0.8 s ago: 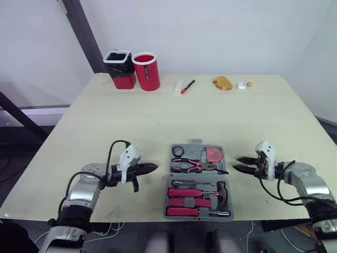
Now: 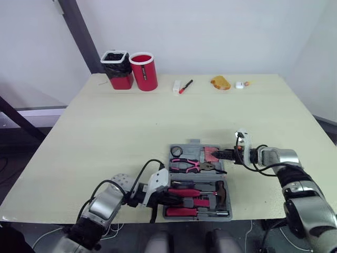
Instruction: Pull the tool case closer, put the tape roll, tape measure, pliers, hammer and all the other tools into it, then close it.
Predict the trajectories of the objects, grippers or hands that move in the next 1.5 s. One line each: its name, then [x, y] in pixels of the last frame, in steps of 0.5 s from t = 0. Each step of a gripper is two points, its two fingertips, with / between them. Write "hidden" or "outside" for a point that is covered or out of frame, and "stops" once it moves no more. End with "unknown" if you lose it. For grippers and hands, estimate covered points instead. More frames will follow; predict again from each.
grey tool case: [198, 182] [196, 181] [197, 180] [198, 193]
left gripper: [182, 198]/[183, 201] [182, 197]/[183, 200] [182, 197]/[183, 199] [137, 184]/[141, 191]
right gripper: [211, 153]/[213, 157] [206, 152]/[209, 154] [214, 147]/[215, 149] [230, 163]/[231, 177]

